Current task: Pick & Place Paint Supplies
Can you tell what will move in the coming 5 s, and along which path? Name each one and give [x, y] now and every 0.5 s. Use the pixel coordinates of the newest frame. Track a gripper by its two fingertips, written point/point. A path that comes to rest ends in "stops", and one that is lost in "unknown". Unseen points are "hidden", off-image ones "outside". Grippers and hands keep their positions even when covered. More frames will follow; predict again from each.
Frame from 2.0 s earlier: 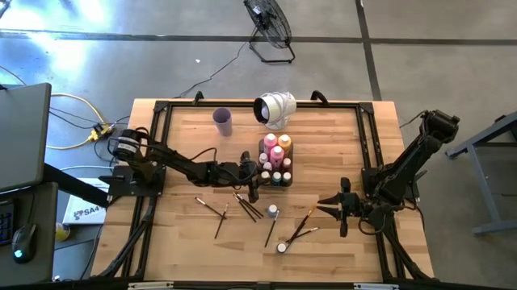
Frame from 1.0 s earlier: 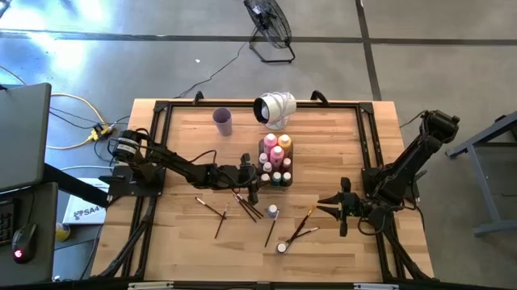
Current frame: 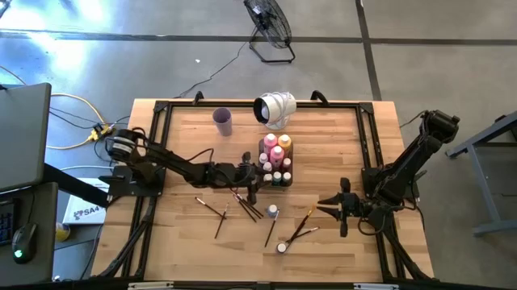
robot's left gripper: [272, 174]/[273, 182] [268, 176]/[269, 184] [263, 176]/[263, 184] [259, 175]/[259, 183] [258, 178]/[258, 179] [255, 174]/[255, 175] [238, 172]/[238, 172] [224, 181]/[224, 181] [215, 181]/[215, 182] [208, 195]/[208, 195] [210, 196]/[210, 196]

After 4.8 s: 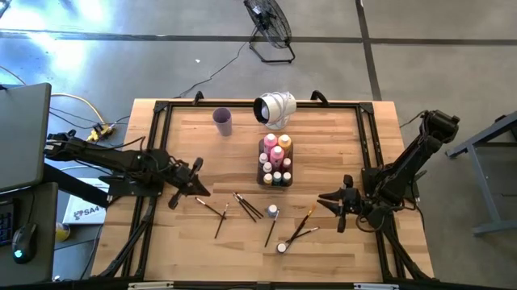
robot's left gripper: [210, 196]/[210, 196] [214, 198]/[214, 198] [222, 202]/[222, 202] [233, 202]/[232, 205] [250, 201]/[246, 209] [251, 199]/[249, 207] [252, 198]/[252, 206] [268, 205]/[267, 214] [268, 201]/[268, 210] stops

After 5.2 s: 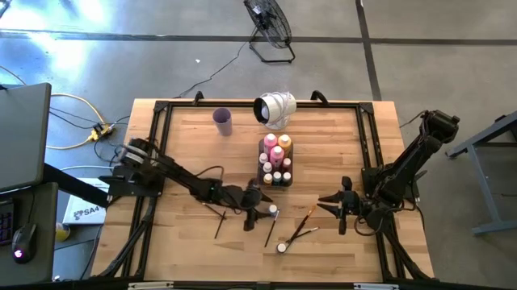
small blue paint bottle: [272, 211] [275, 213] [275, 212] [275, 211] [274, 210] [268, 202] [256, 184] [249, 169] [255, 166] [256, 168] [260, 168]
robot's left gripper: [273, 203]/[272, 216] [278, 206]/[277, 219] [277, 207]/[277, 217] [277, 209]/[277, 215] [277, 208]/[276, 215] [272, 201]/[272, 208] [253, 179]/[254, 186] [249, 163]/[252, 170] [256, 162]/[258, 168] [256, 163]/[259, 169] [262, 164]/[264, 170]

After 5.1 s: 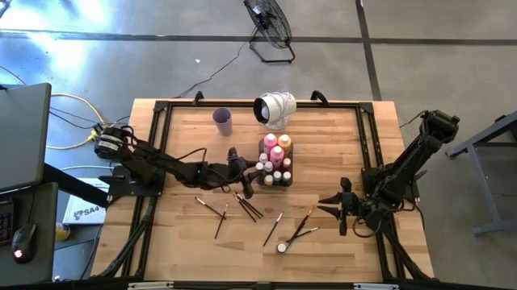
robot's left gripper: [261, 164]/[264, 170] [261, 168]/[264, 173] [260, 167]/[263, 173] [260, 168]/[263, 174] [259, 167]/[264, 177] [249, 162]/[254, 174] [243, 160]/[248, 171] [237, 165]/[241, 178] [223, 183]/[221, 198] stops
robot's right gripper: [318, 206]/[318, 202] [318, 206]/[318, 202] [318, 206]/[318, 202] [318, 206]/[318, 202] [318, 206]/[318, 203] [318, 206]/[318, 203] [318, 206]/[318, 202] [318, 205]/[318, 201] [315, 209]/[316, 206] [303, 219]/[302, 216] [298, 226]/[296, 217]

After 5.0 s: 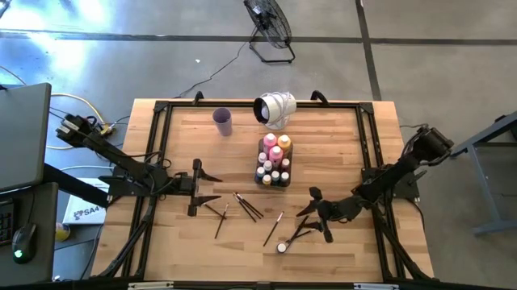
small dark paint bottle: [282, 247] [282, 247] [282, 247] [282, 247] [282, 247] [282, 247] [281, 247] [282, 236] [284, 222] [281, 182] [281, 164]
robot's right gripper: [298, 226]/[296, 217] [296, 237]/[291, 222] [288, 249]/[283, 235] [285, 253]/[279, 239] [283, 254]/[277, 239] [280, 256]/[275, 242] [280, 254]/[276, 244] [280, 253]/[277, 247] [280, 225]/[279, 218] [276, 177]/[277, 171] [277, 164]/[279, 158]

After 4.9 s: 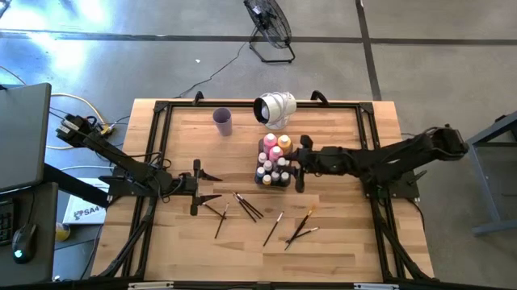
robot's left gripper: [223, 182]/[222, 196] [223, 182]/[222, 196] [223, 181]/[222, 195] [223, 181]/[222, 195] [223, 181]/[222, 195] [223, 181]/[222, 195] [222, 181]/[222, 195] [223, 181]/[222, 195] [223, 181]/[222, 195] [223, 184]/[221, 198] [221, 202]/[215, 215]
robot's right gripper: [277, 165]/[278, 159] [280, 161]/[281, 156] [277, 166]/[279, 161] [276, 169]/[277, 163] [275, 169]/[277, 160] [293, 189]/[291, 182] [297, 198]/[297, 198] [299, 188]/[299, 187] [304, 184]/[304, 184] stops

